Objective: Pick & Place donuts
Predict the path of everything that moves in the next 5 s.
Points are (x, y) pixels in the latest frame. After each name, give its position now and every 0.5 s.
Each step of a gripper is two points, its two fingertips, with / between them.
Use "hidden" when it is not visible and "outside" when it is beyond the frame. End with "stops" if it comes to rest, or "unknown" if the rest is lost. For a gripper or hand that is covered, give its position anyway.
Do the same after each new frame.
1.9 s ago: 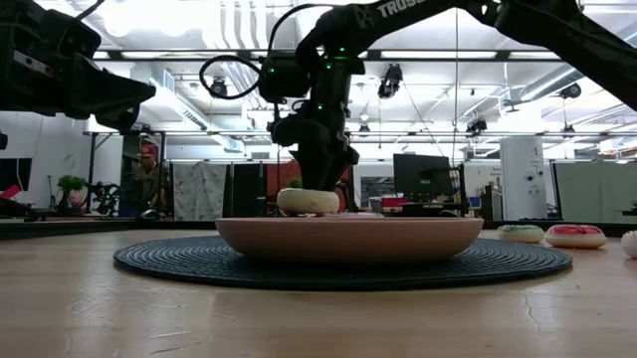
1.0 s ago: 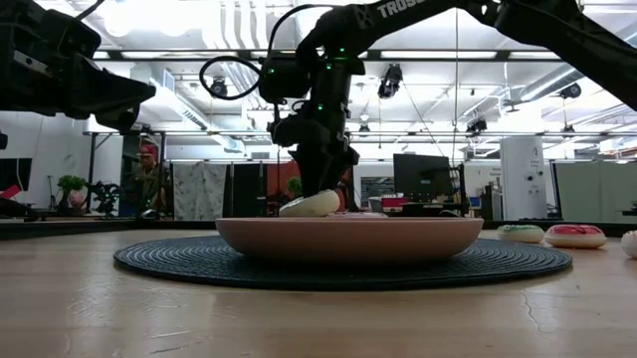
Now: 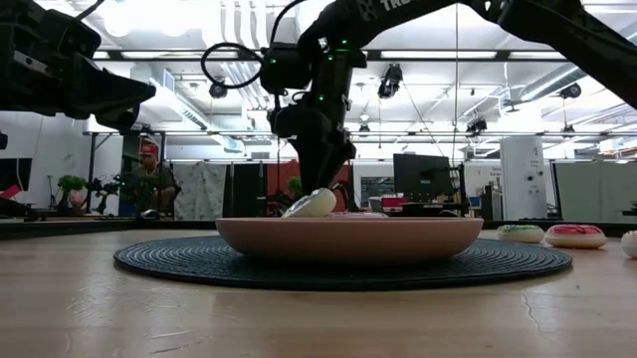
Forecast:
right gripper: (308, 195)/(317, 196) (306, 159)/(317, 164) (338, 127)/(332, 119) (413, 137)/(409, 134) (475, 134)/(468, 132) (532, 140)/(527, 138) (534, 155)/(515, 158) (534, 175)/(507, 180) (531, 205)/(505, 204) (527, 228)/(503, 224) (527, 237)/(505, 230)

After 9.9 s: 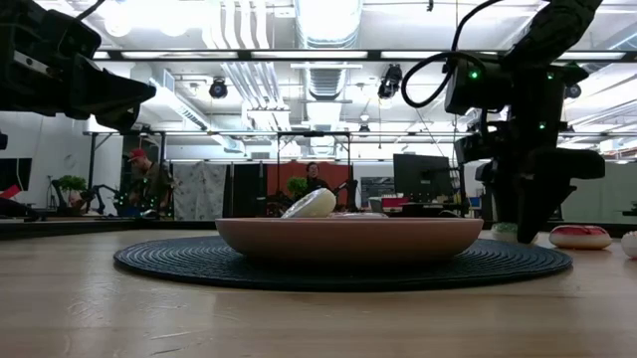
green frosted donut: (515, 234) (510, 228) (506, 223) (486, 200) (456, 164) (408, 149) (354, 140) (299, 142) (282, 179) (268, 200) (265, 205)
right gripper: (524, 245)/(506, 236) (519, 239)/(503, 230) (515, 233)/(500, 225) (494, 208)/(480, 201) (462, 171)/(450, 164) (414, 157)/(404, 149) (359, 148)/(351, 140) (300, 151)/(298, 142) (284, 193)/(281, 180) (269, 217)/(268, 201) (265, 222)/(264, 205)

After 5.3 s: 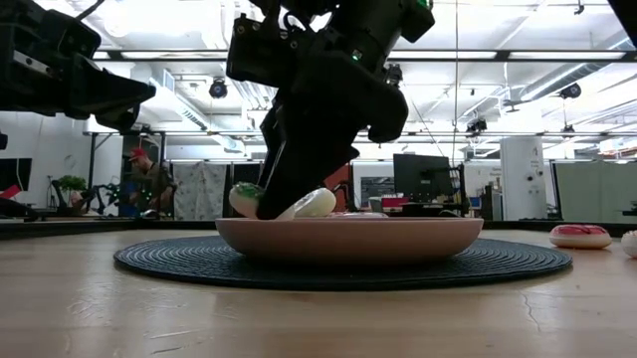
green frosted donut: (263, 205) (264, 209) (265, 213) (259, 216) (254, 227) stops
right gripper: (263, 222)/(262, 205) (265, 225)/(262, 208) (266, 228)/(263, 211) (264, 228)/(255, 211) (267, 221)/(255, 208) (287, 182)/(280, 177) (335, 166)/(331, 163) (417, 165)/(413, 162) (500, 159)/(488, 164) (576, 150)/(552, 168) (605, 175)/(558, 186)

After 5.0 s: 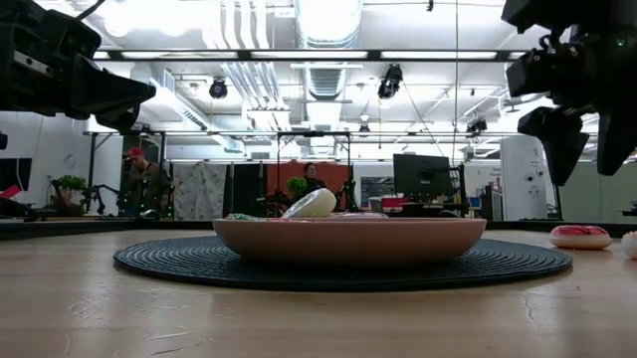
red frosted donut: (579, 237) (579, 237) (579, 237) (579, 237) (579, 237) (579, 237) (579, 237) (580, 237) (581, 237) (574, 228) (546, 210)
right gripper: (605, 175)/(558, 186) (608, 198)/(556, 204) (603, 206)/(564, 212) (578, 214)/(577, 209) (559, 205)/(590, 216) (557, 230)/(590, 229) (557, 246)/(590, 238) (561, 247)/(588, 238) (565, 248)/(587, 239) (558, 237)/(580, 229) (532, 216)/(554, 211)

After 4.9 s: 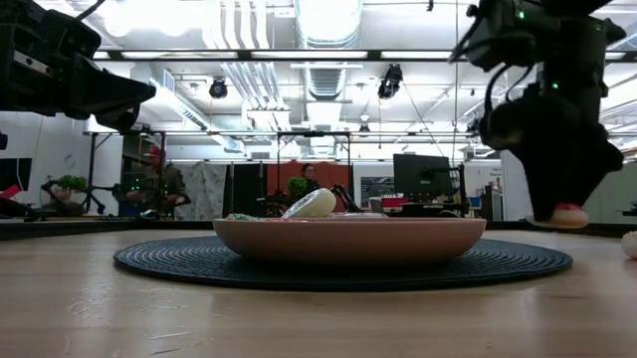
red frosted donut: (557, 215) (502, 190) (430, 177) (376, 186) (323, 195) (300, 205) (298, 214) (298, 216) (297, 219) (297, 226) (297, 231)
right gripper: (542, 222)/(565, 216) (489, 195)/(510, 192) (416, 180)/(438, 179) (358, 189)/(386, 187) (301, 197)/(333, 195) (279, 209)/(311, 204) (282, 219)/(310, 213) (283, 221)/(310, 215) (281, 224)/(309, 218) (282, 208)/(311, 210) (285, 184)/(314, 196)

